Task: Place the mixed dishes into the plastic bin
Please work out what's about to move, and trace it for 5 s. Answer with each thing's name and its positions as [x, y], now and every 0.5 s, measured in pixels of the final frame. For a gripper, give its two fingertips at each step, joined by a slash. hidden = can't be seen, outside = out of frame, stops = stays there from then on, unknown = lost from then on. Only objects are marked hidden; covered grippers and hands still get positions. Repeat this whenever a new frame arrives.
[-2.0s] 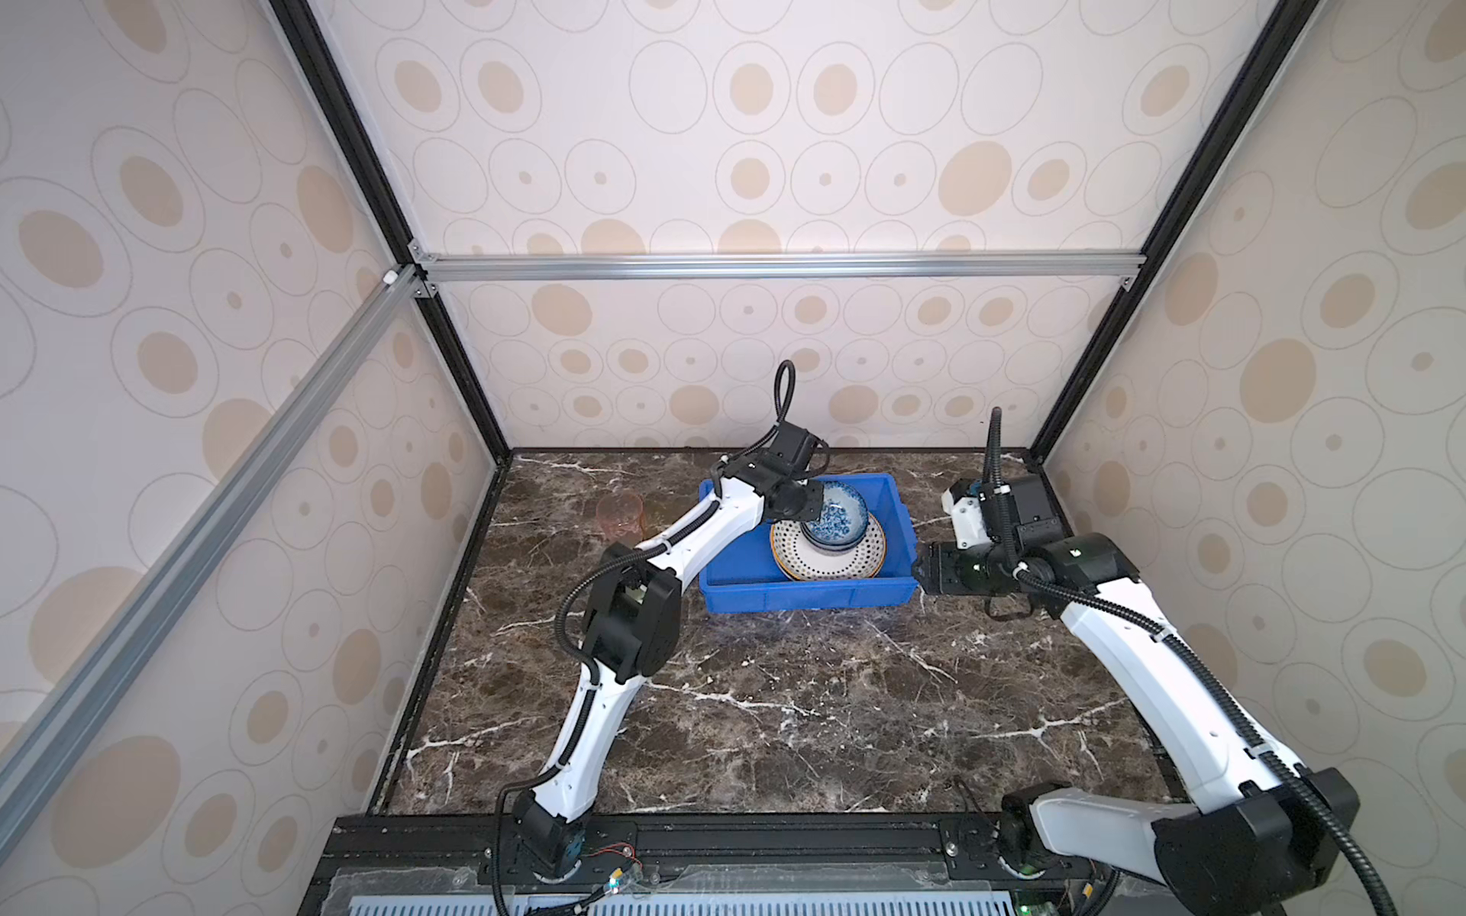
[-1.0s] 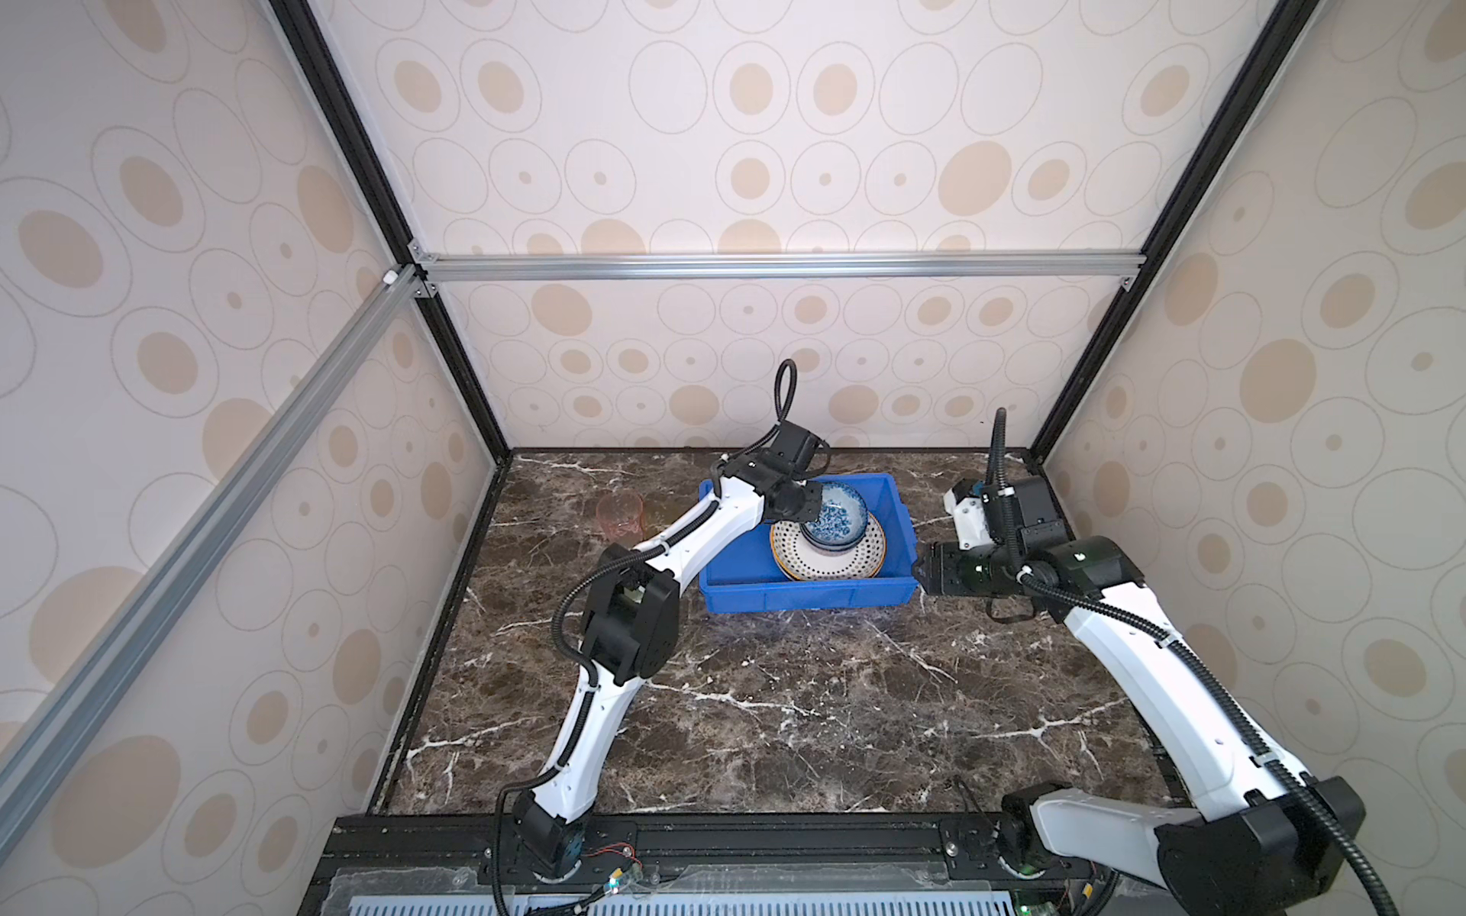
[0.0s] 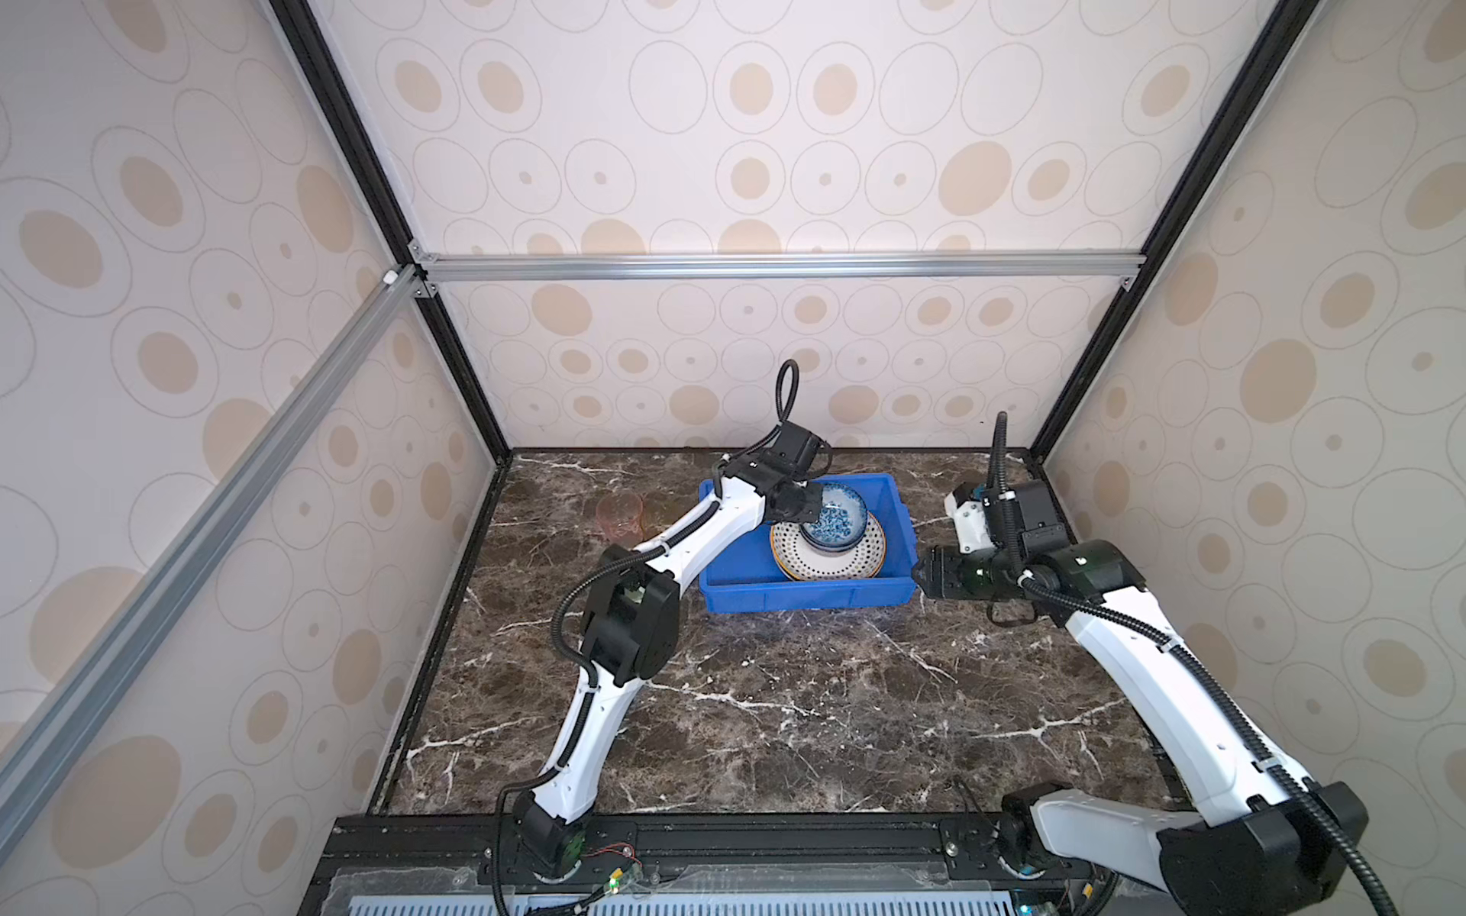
robot's left gripper: [805, 508]/[806, 508] [806, 509]/[807, 510] [805, 513]/[808, 513] [803, 518]/[808, 518] [801, 518]/[808, 519] [795, 511]/[806, 512] [784, 501]/[797, 502] [746, 524]/[759, 526] [684, 531]/[699, 531] [606, 545]/[622, 542] [580, 561]/[595, 557]
robot's right gripper: [914, 573]/[949, 575] [912, 574]/[947, 576] [911, 574]/[947, 576] [911, 574]/[946, 576] [910, 573]/[945, 575] [908, 572]/[943, 574] [906, 569]/[940, 572] [898, 568]/[931, 572] [888, 564]/[920, 568] [879, 561]/[911, 565] [867, 563]/[898, 565]

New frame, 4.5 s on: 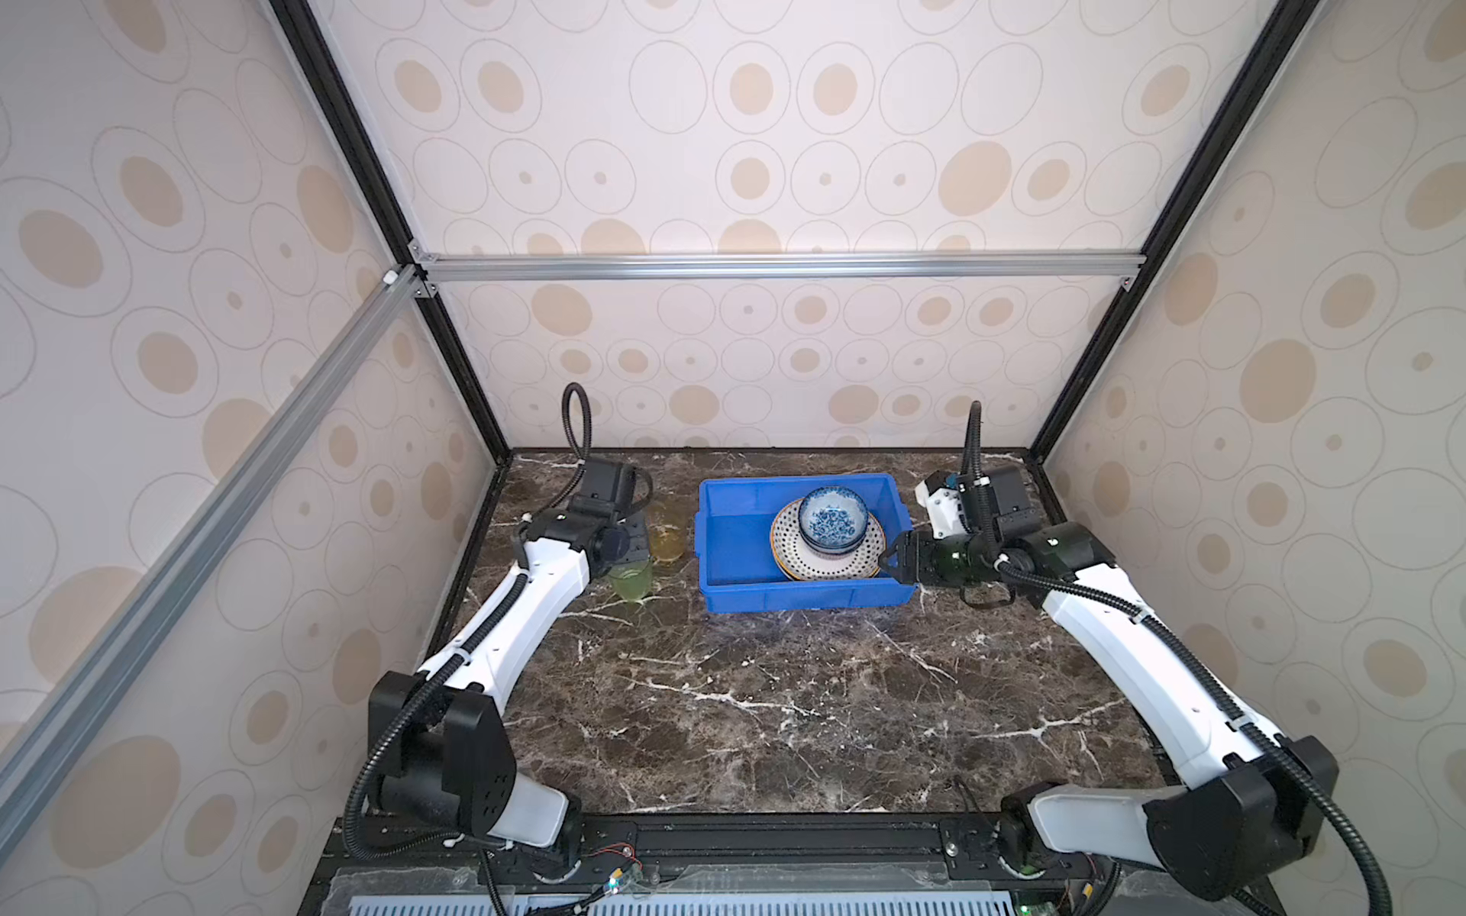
green translucent cup: [630, 572] [630, 572] [630, 572] [630, 573] [630, 574] [630, 576] [630, 576] [630, 565] [657, 525] [688, 512] [718, 503]
robot's left gripper: [611, 544]/[626, 541] [579, 561]/[595, 557] [594, 566]/[608, 562] [598, 570]/[608, 567] [602, 569]/[607, 568] [604, 569]/[606, 569] [600, 568]/[601, 568] [599, 559]/[601, 559] [628, 516]/[629, 516] [663, 499]/[664, 498] [702, 489]/[703, 489]

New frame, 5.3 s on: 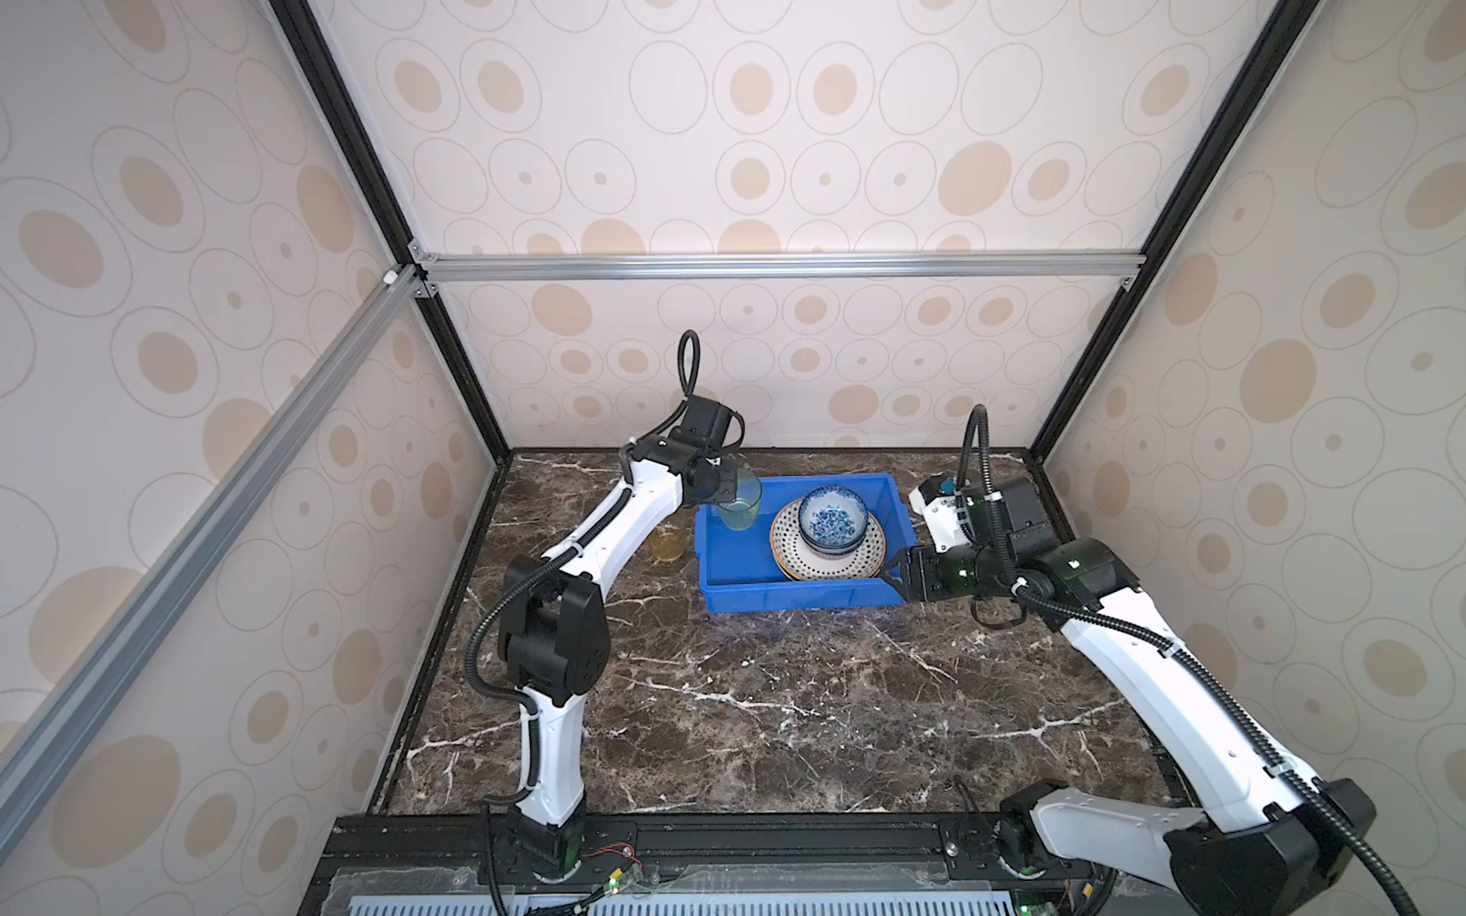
robot's left gripper: [715, 488]/[716, 488] [713, 492]/[713, 492] [717, 492]/[718, 492] [717, 492]/[717, 492] [716, 498]/[717, 498] [716, 499]/[717, 499] [715, 499]/[718, 499] [710, 494]/[718, 494] [698, 482]/[708, 482] [663, 499]/[674, 498] [616, 512]/[627, 510]

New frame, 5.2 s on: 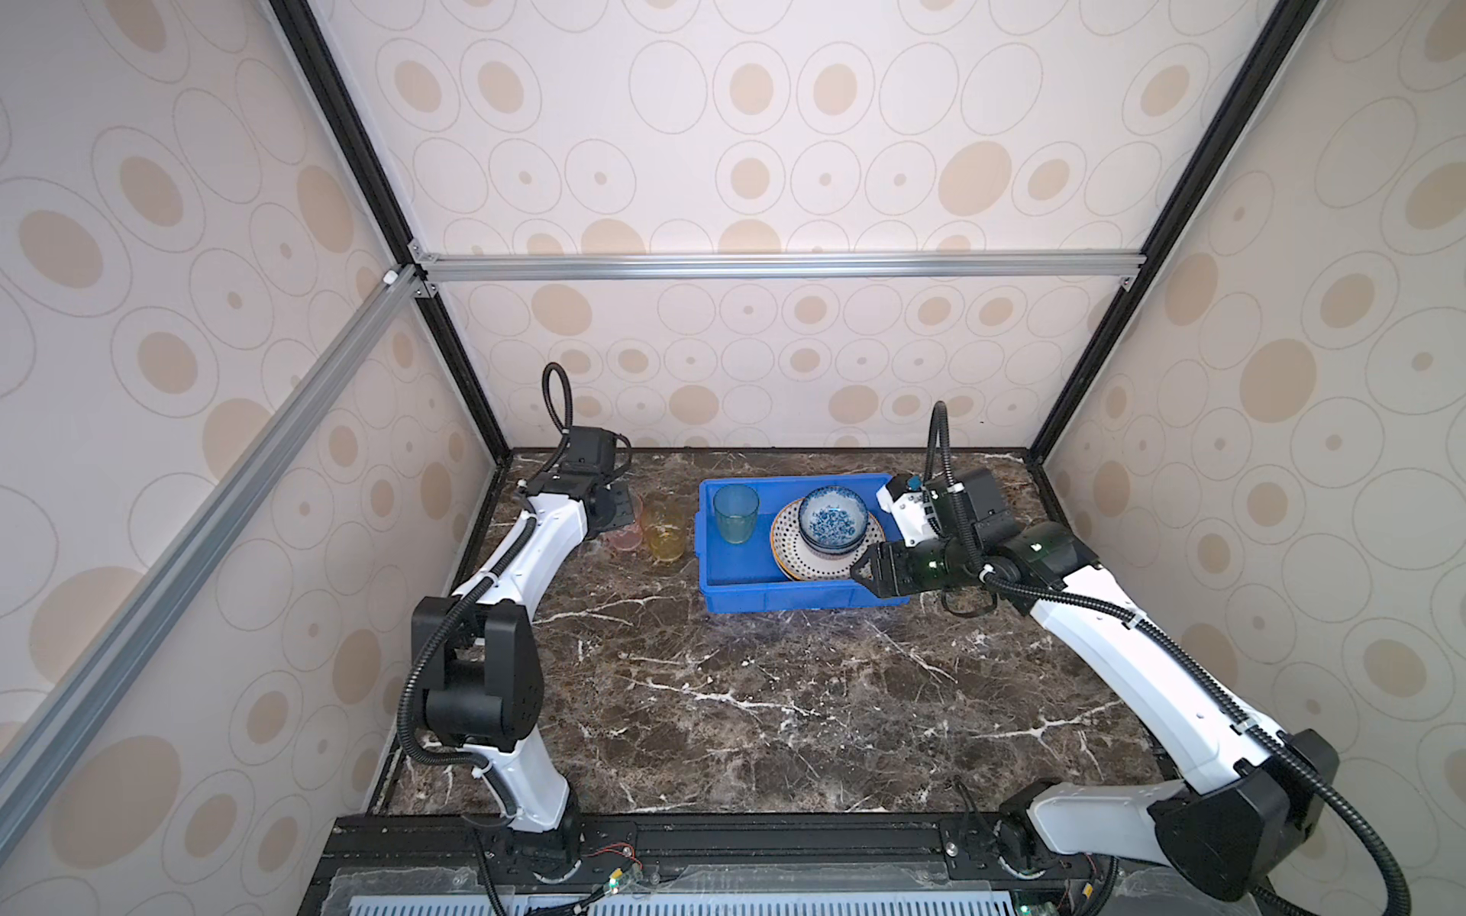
pink translucent cup: [621, 522] [621, 522] [621, 522] [621, 522] [621, 522] [621, 522] [623, 524] [621, 526] [613, 518] [612, 501] [627, 489]
robot's left gripper: [599, 516]/[610, 513] [586, 521]/[597, 519] [587, 528]/[598, 525] [587, 515]/[598, 512] [592, 519]/[603, 516] [595, 520]/[603, 517] [597, 519]/[601, 518] [595, 522]/[597, 521] [585, 515]/[586, 514] [582, 498]/[583, 497] [599, 487]/[600, 487]

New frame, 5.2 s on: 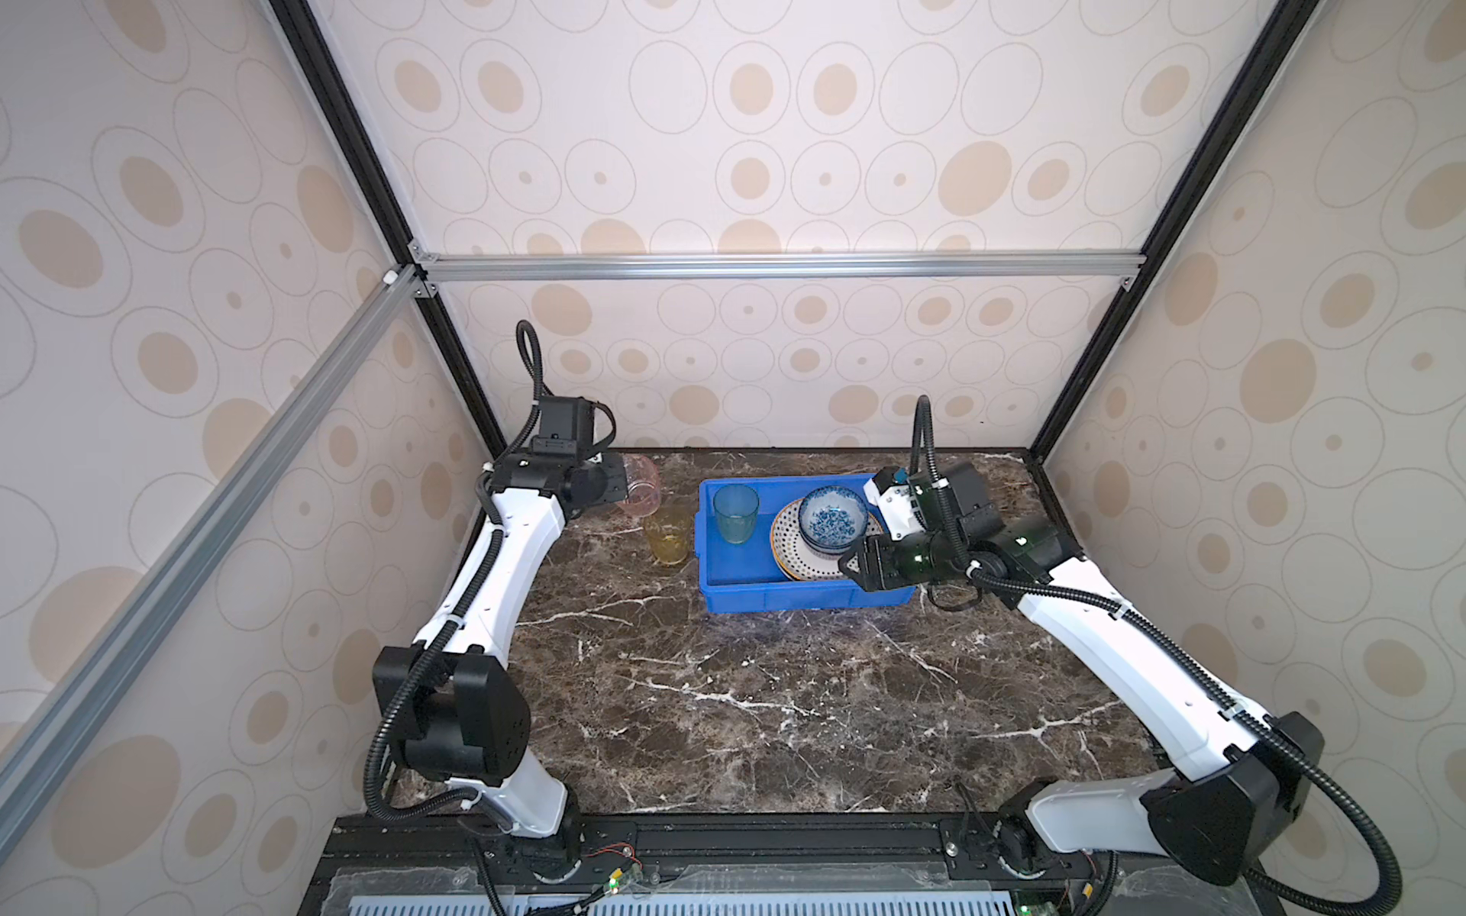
pink translucent cup: [632, 485] [668, 477] [695, 481] [717, 483] [733, 483] [735, 476] [738, 483] [735, 492] [735, 499] stops
robot's left gripper: [608, 482]/[609, 482] [642, 471]/[643, 471] [673, 473]/[674, 473] [696, 473]/[697, 473] [708, 471]/[710, 471] [714, 464]/[716, 464] [717, 471]/[718, 471] [717, 481]/[717, 481] stops

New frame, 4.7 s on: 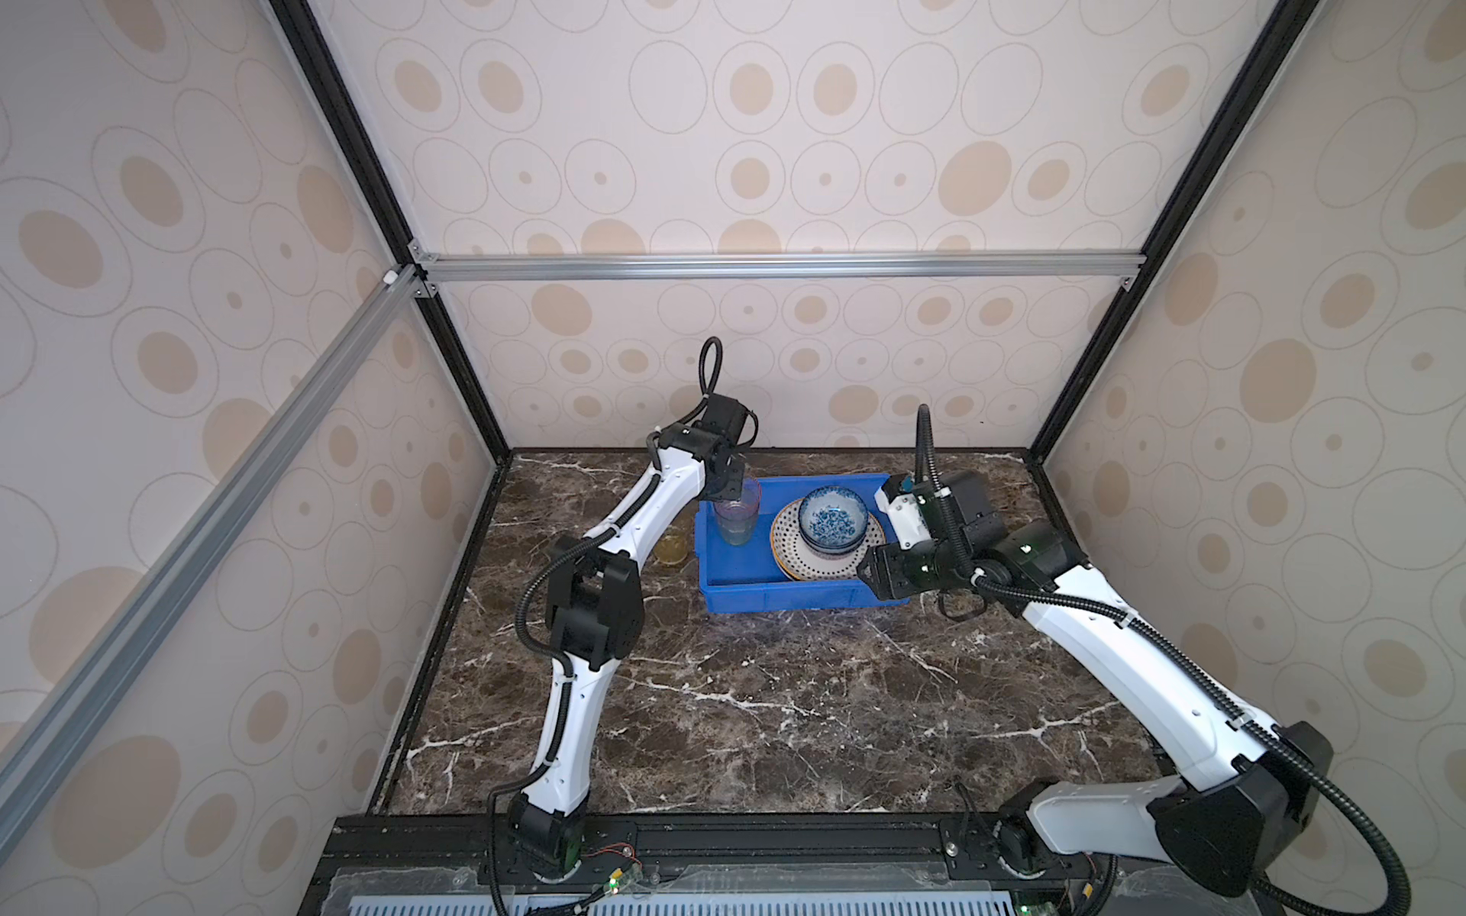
robot's left gripper: [716, 489]/[717, 489] [712, 491]/[719, 492] [711, 491]/[719, 492] [702, 479]/[711, 480] [687, 493]/[697, 494] [671, 508]/[682, 509] [660, 524]/[671, 526] [639, 518]/[650, 518] [634, 523]/[645, 522] stops

